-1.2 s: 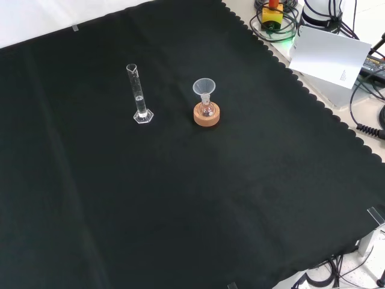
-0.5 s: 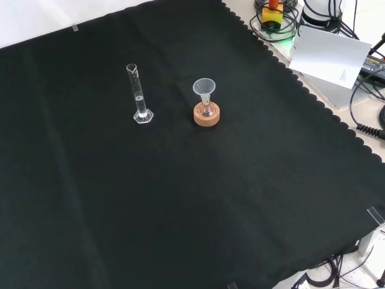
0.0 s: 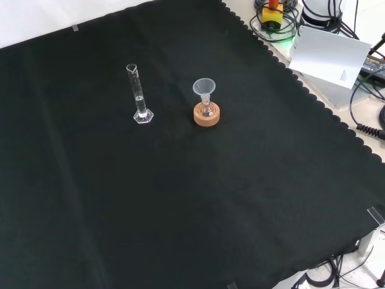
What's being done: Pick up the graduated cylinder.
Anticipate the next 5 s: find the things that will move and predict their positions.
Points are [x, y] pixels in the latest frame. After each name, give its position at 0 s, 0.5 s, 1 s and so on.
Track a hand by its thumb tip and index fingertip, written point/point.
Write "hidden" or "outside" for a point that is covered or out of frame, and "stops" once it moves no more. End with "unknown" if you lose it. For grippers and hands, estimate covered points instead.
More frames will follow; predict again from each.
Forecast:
white and black robot hand: outside outside outside [147, 18]/[109, 9] [143, 19]/[104, 10] [148, 52]/[108, 46] [151, 67]/[111, 63] [153, 77]/[115, 74] [153, 81]/[115, 80] [151, 85]/[115, 85] [150, 89]/[115, 90]

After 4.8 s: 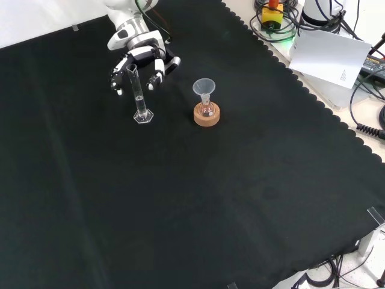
clear glass graduated cylinder: [138, 95] [138, 95] [138, 95] [138, 95] [138, 95] [138, 95] [138, 95] [138, 94] [138, 93] [137, 89] [138, 82]
white and black robot hand: [150, 88]/[114, 88] [150, 91]/[116, 92] [150, 93]/[118, 95] [150, 95]/[119, 97] [148, 96]/[121, 98] [148, 96]/[122, 98] [147, 96]/[123, 99] [146, 96]/[125, 98] [145, 96]/[128, 98] [143, 93]/[127, 95] [145, 87]/[129, 90]

